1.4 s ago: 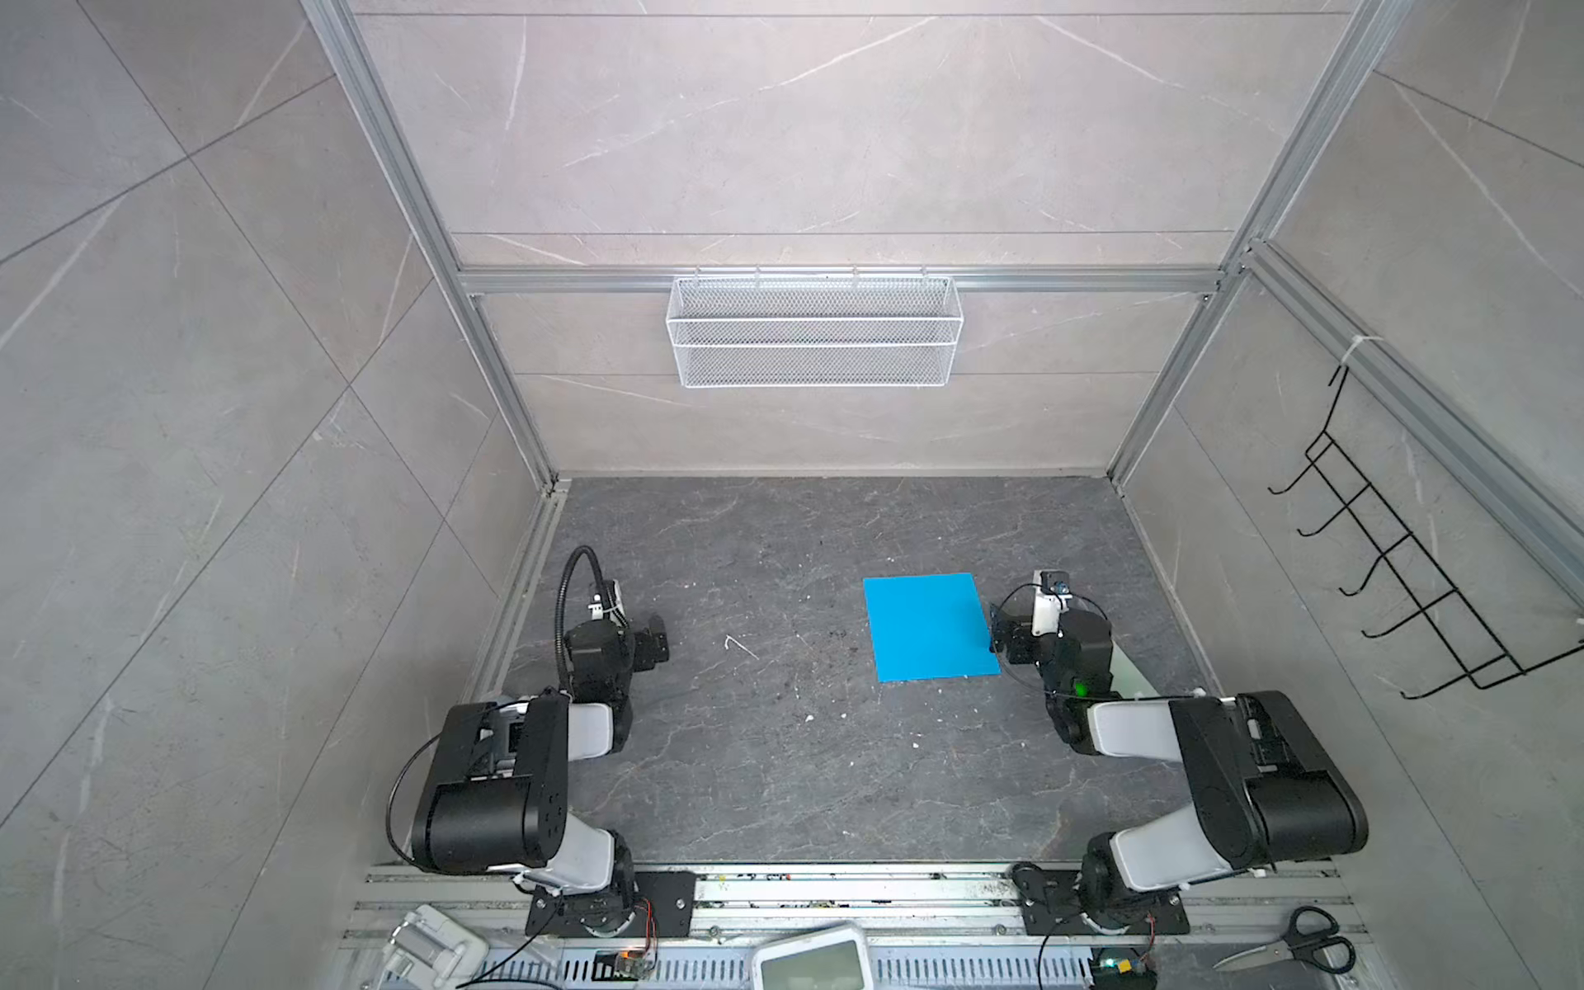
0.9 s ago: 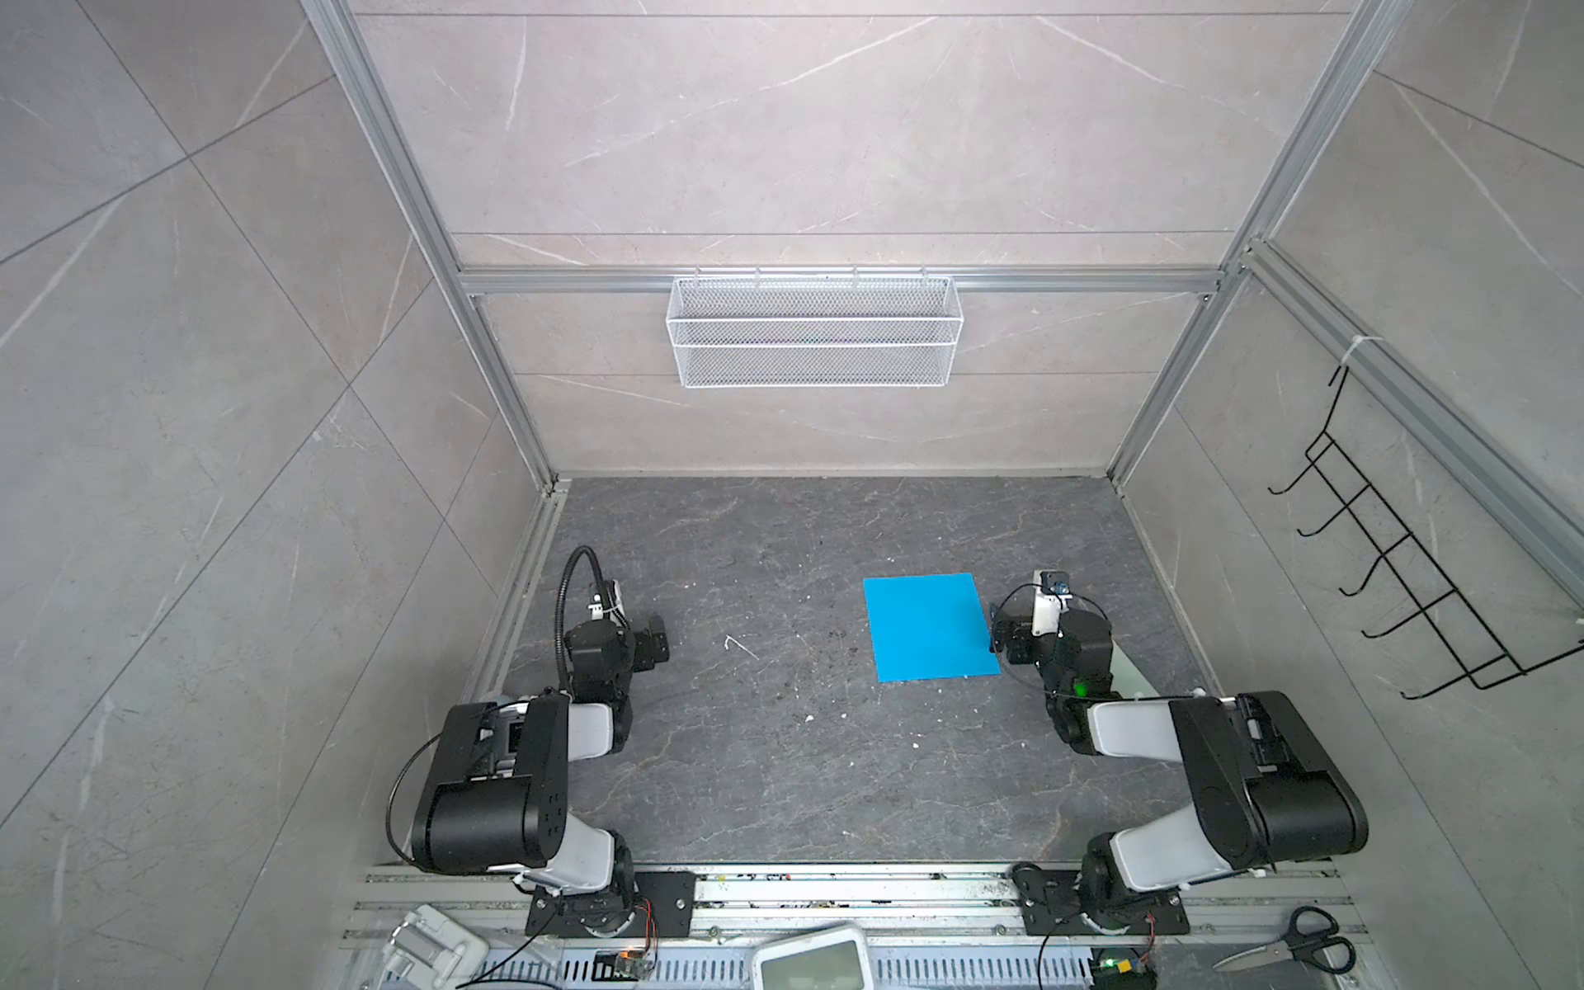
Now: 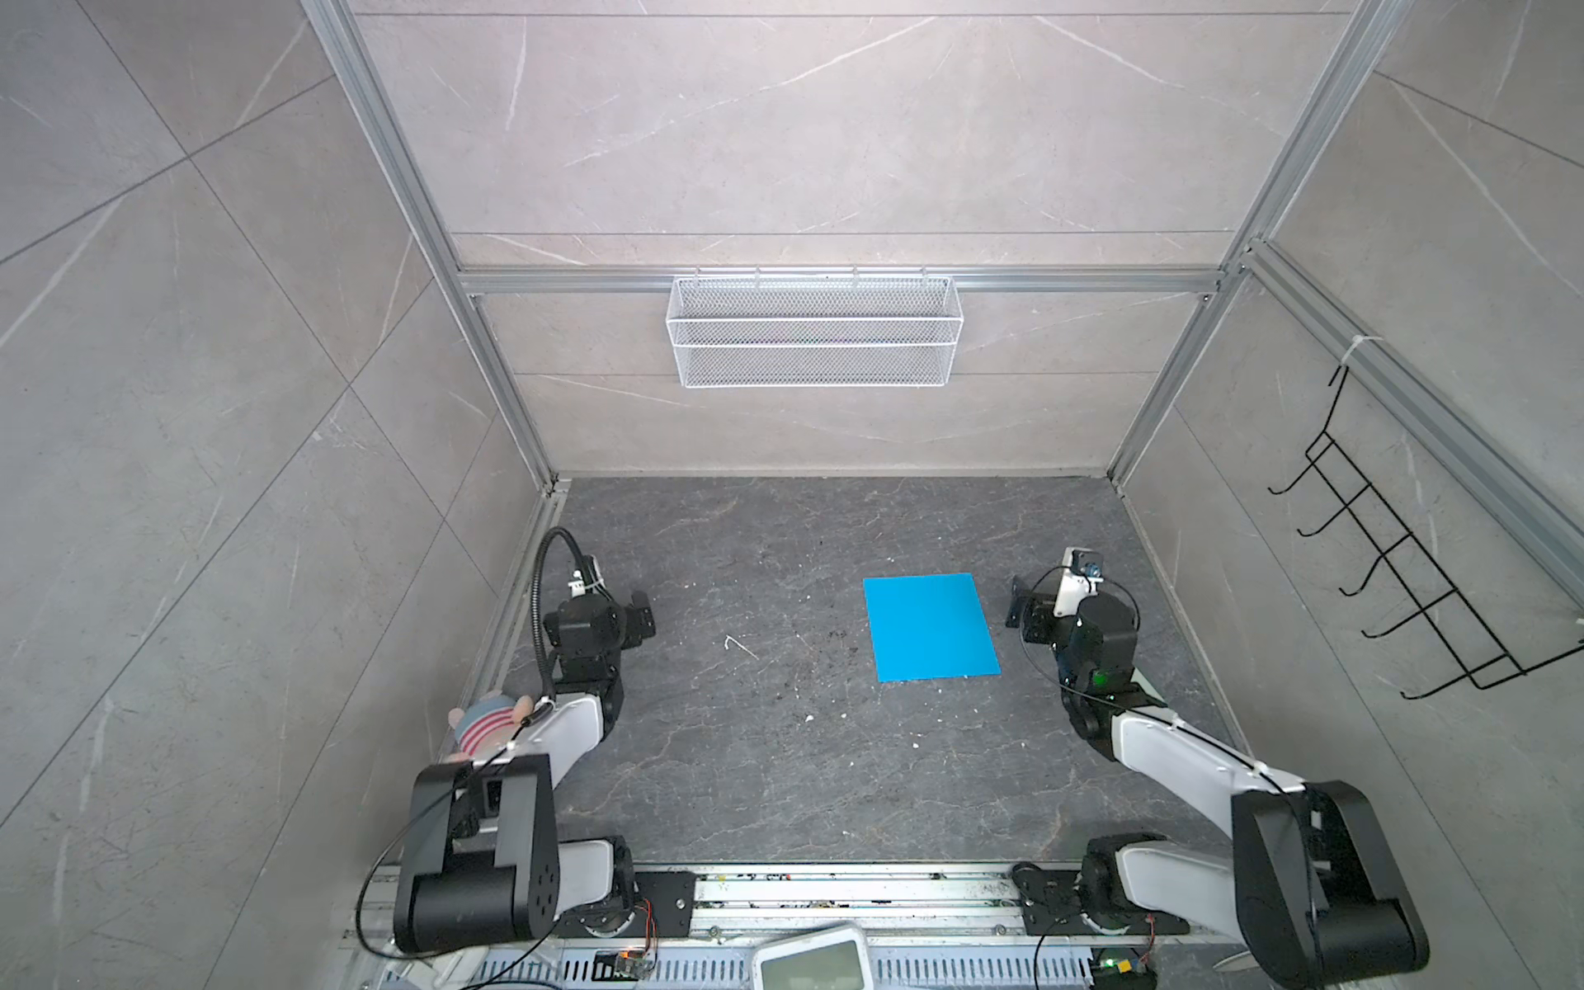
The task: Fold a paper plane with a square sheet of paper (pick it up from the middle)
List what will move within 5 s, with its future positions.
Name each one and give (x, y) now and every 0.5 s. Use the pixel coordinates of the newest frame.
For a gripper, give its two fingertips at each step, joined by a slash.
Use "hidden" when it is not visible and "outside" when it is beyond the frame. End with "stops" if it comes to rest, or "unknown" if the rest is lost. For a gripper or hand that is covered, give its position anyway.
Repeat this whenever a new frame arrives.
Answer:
blue square paper sheet: (931, 626) (930, 627) (928, 628) (894, 638) (843, 658) (824, 668) (823, 667) (819, 663) (812, 661) (812, 658) (844, 637)
left gripper: (651, 621)/(646, 604) (661, 607)/(655, 588) (672, 592)/(665, 573) (683, 585)/(676, 565) (755, 608)/(749, 593) (820, 639)/(817, 629) (836, 648)/(833, 641) (834, 648)/(831, 641) (824, 648)/(822, 641) (817, 651)/(814, 643) (838, 630)/(835, 623)
right gripper: (1007, 621)/(1012, 601) (967, 617)/(970, 601) (927, 613)/(928, 601) (875, 625)/(875, 615) (840, 641)/(841, 633) (842, 652)/(844, 644) (847, 654)/(848, 647) (839, 652)/(839, 644) (822, 653)/(824, 646) (824, 656)/(824, 648) (873, 607)/(873, 600)

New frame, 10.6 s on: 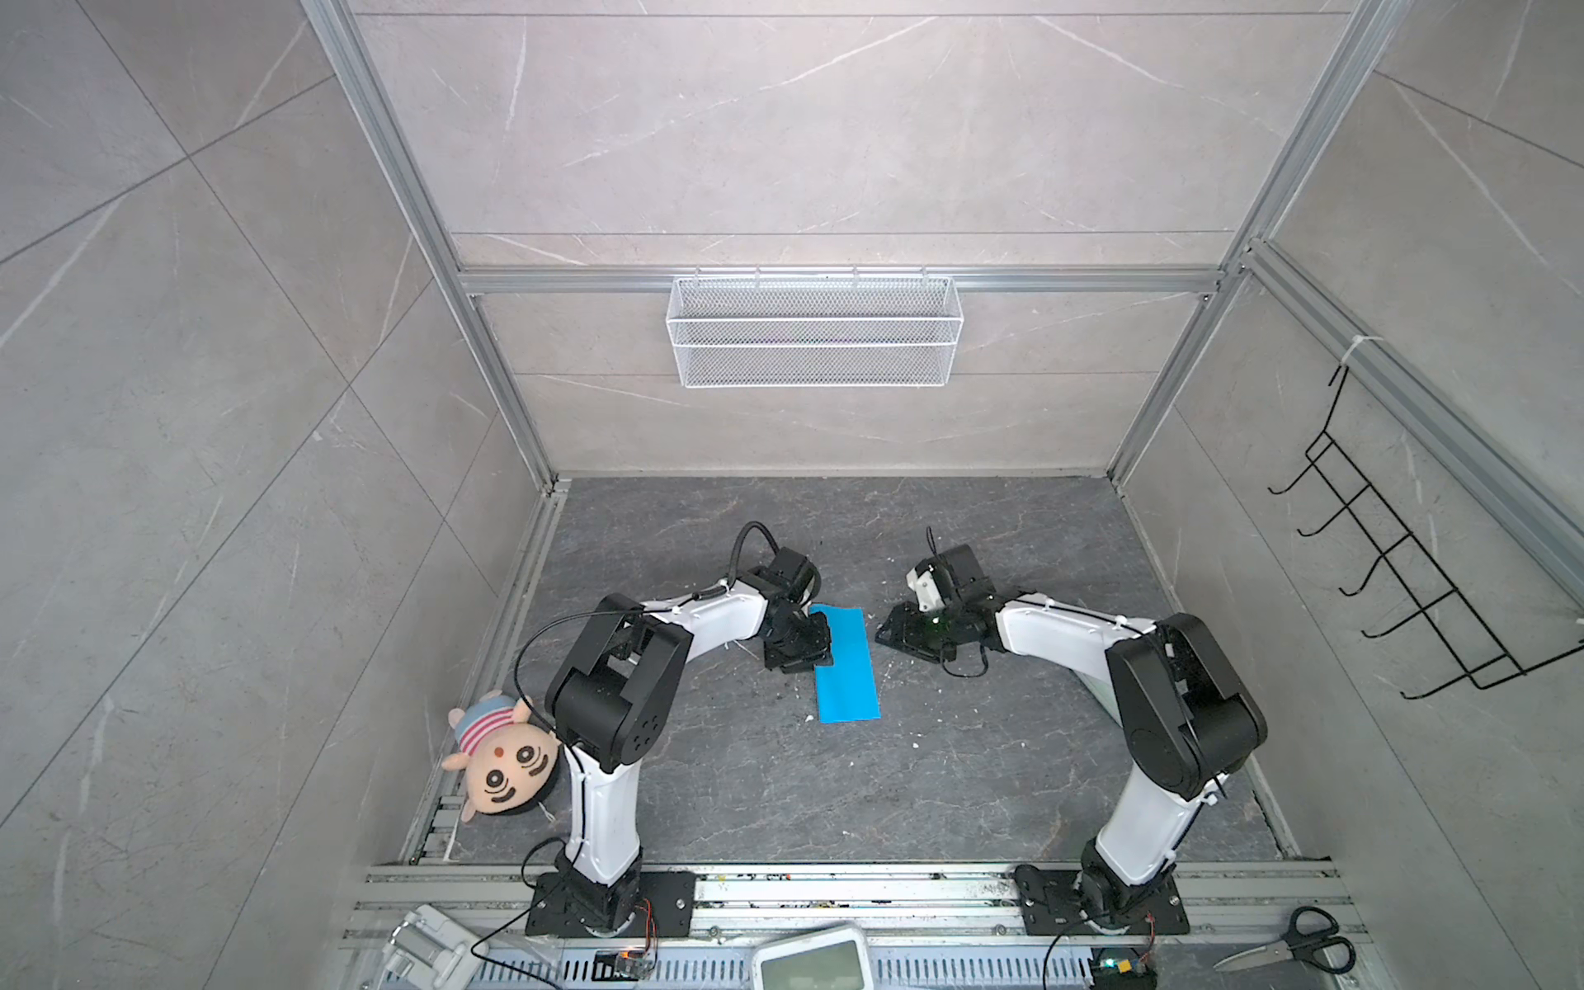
right gripper: (876, 641)/(876, 634) (884, 629)/(886, 616) (882, 629)/(886, 616) (881, 629)/(886, 616) (881, 629)/(886, 616) (879, 629)/(884, 616) (870, 632)/(875, 622) (849, 652)/(849, 644) stops

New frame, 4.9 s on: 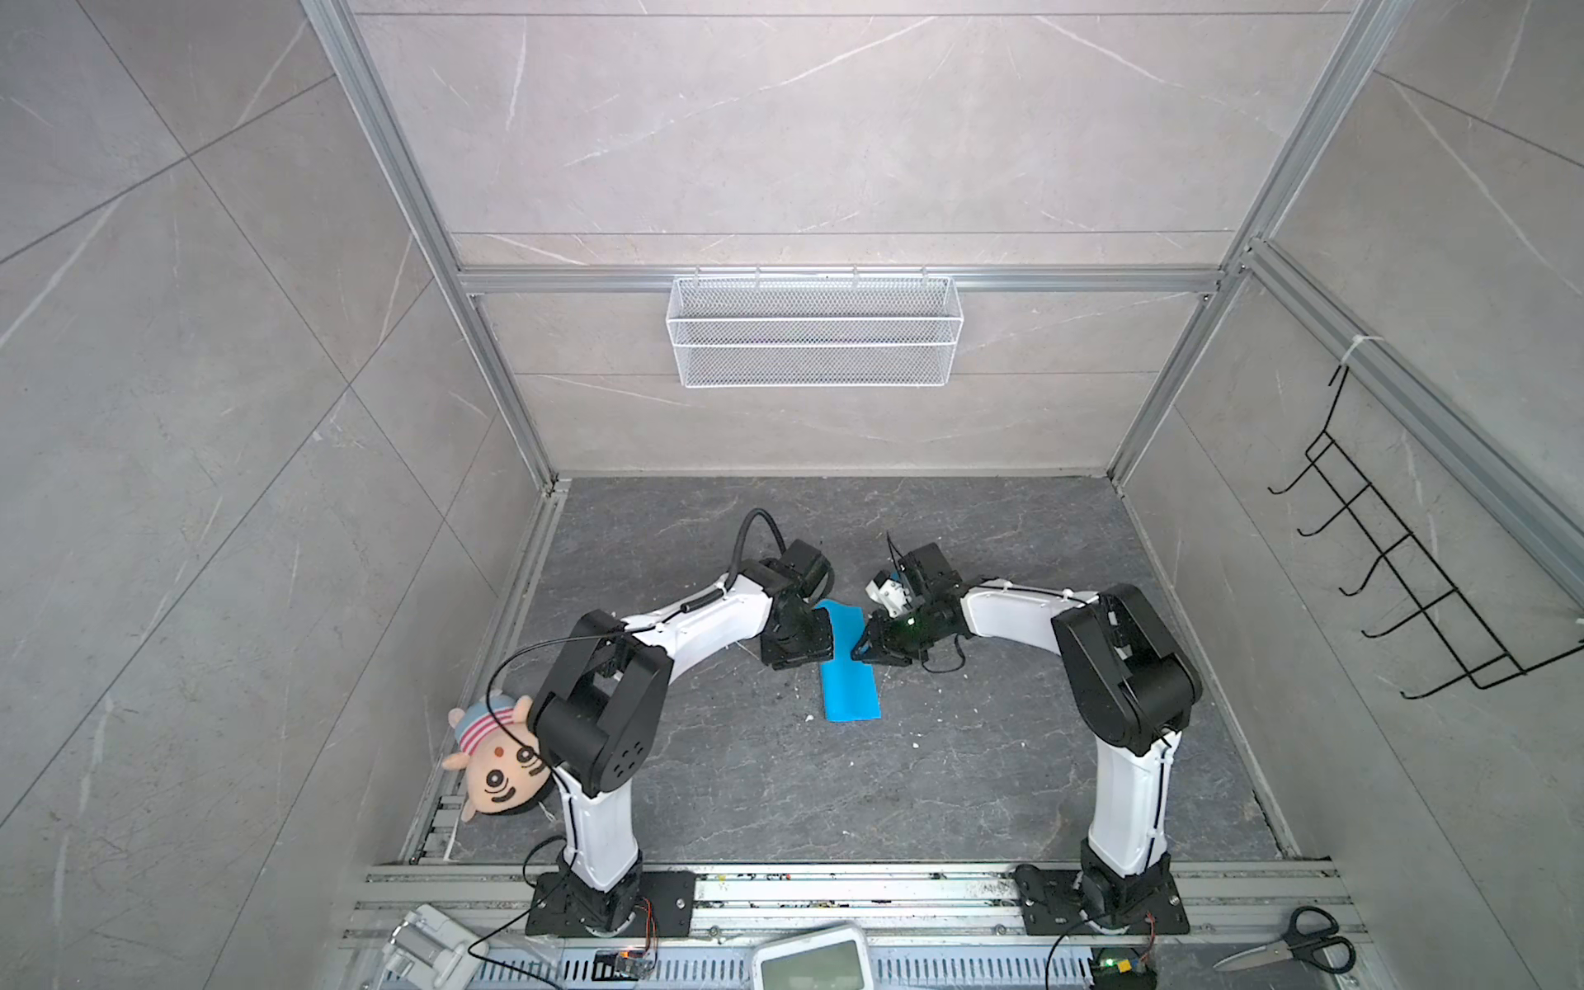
left gripper: (832, 658)/(832, 651) (849, 658)/(849, 651) (841, 665)/(842, 656) (832, 671)/(834, 661) (827, 677)/(830, 667) (825, 684)/(827, 674) (819, 688)/(822, 678) (824, 695)/(827, 686) (822, 705)/(827, 695) (819, 728)/(824, 718) (829, 641)/(832, 631)

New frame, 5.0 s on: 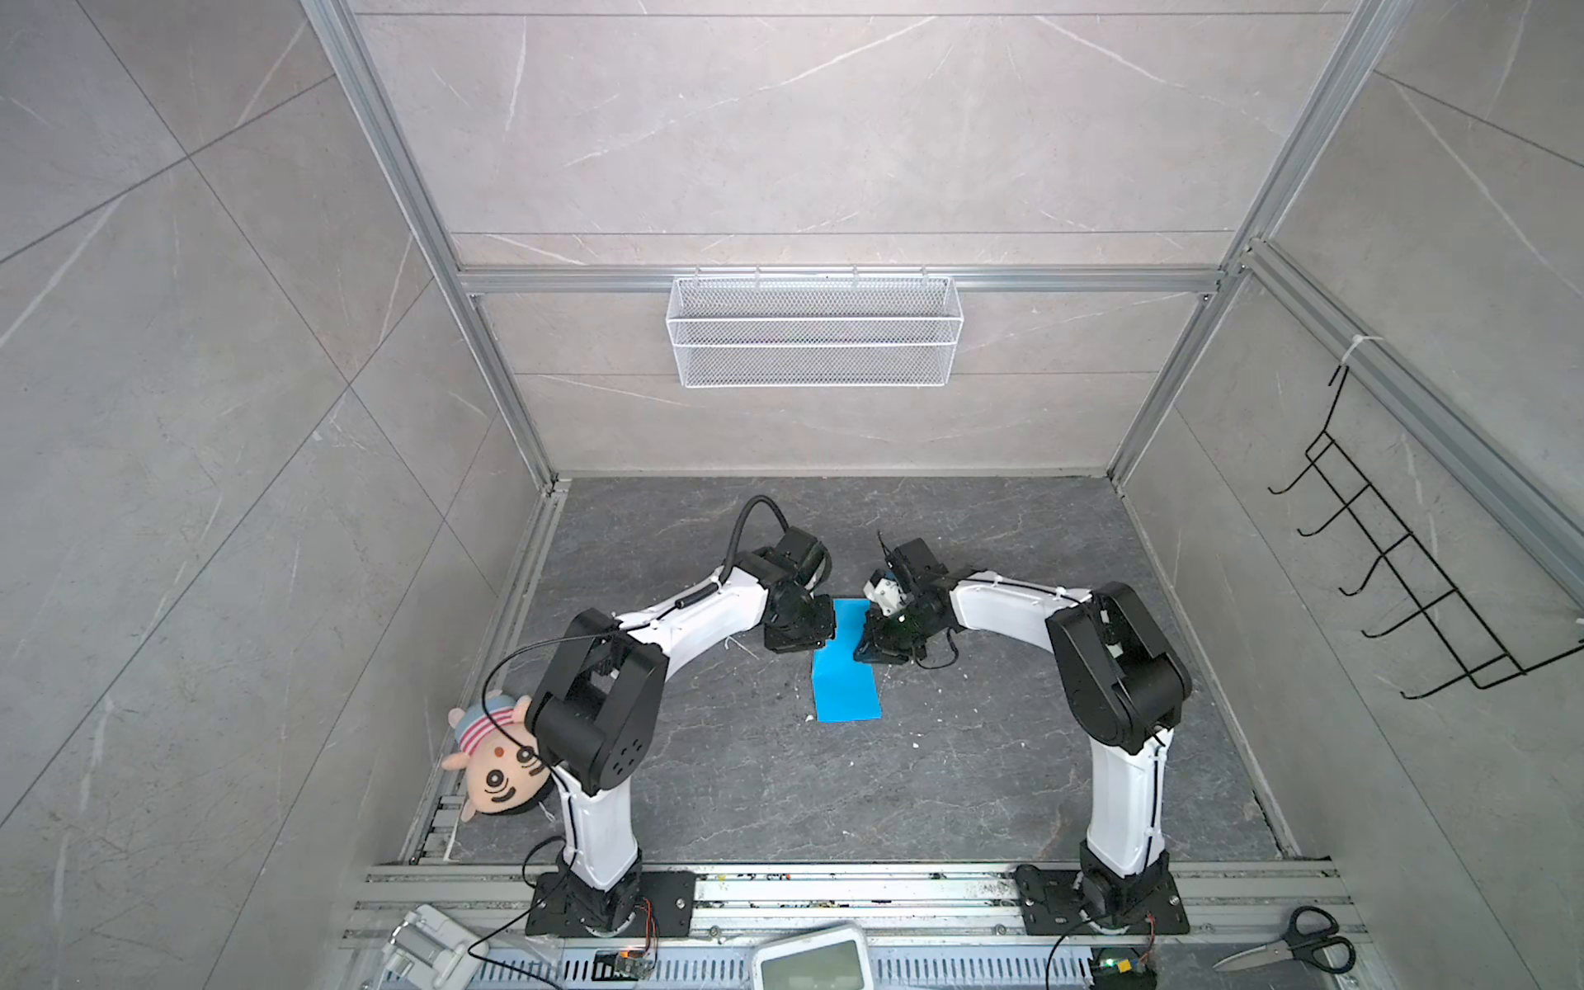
left gripper: (829, 641)/(832, 631) (829, 646)/(832, 639) (820, 646)/(822, 639) (812, 641)/(814, 634) (818, 637)/(821, 629) (814, 621)/(819, 614) (820, 618)/(823, 610) (822, 616)/(824, 609) (807, 613)/(810, 605) (789, 619)/(792, 612) (798, 637)/(799, 629)

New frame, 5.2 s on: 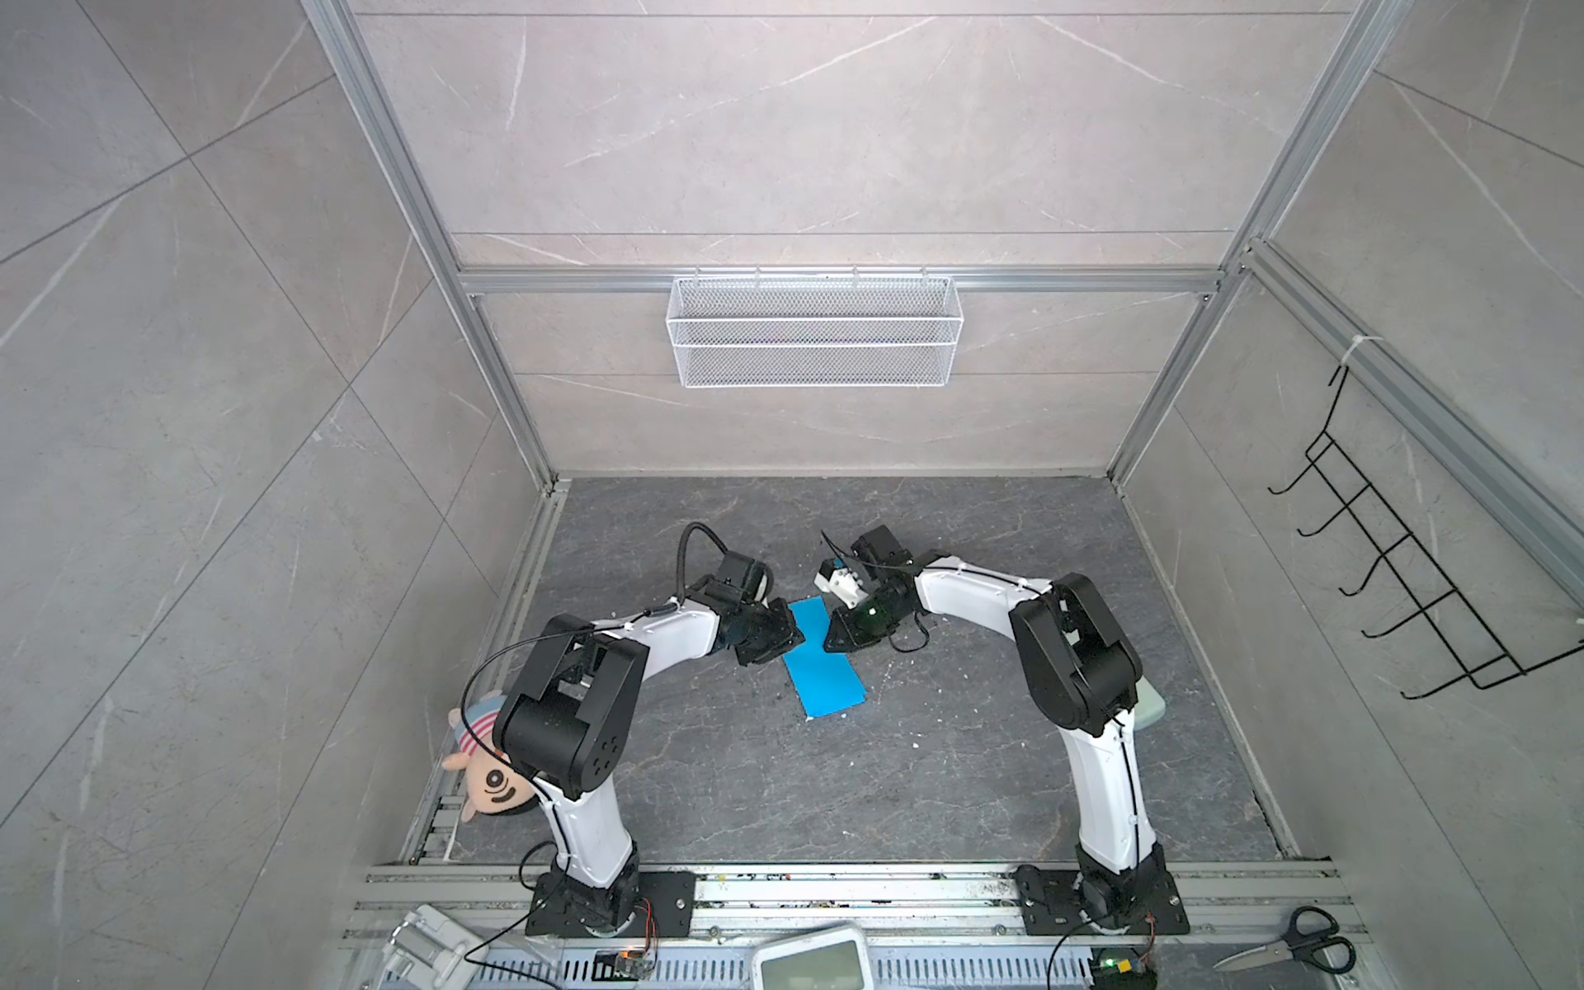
left gripper: (802, 643)/(802, 636) (802, 668)/(804, 661) (802, 670)/(804, 663) (802, 673)/(804, 666) (799, 668)/(802, 661) stops
right gripper: (824, 651)/(824, 643) (826, 644)/(826, 636) (825, 683)/(825, 676) (807, 725)/(807, 718) (822, 715)/(822, 708) (809, 700)/(809, 693) (809, 700)/(809, 693) (809, 700)/(809, 693) (795, 688)/(795, 681) (807, 698)/(807, 690) (819, 707)/(819, 700)

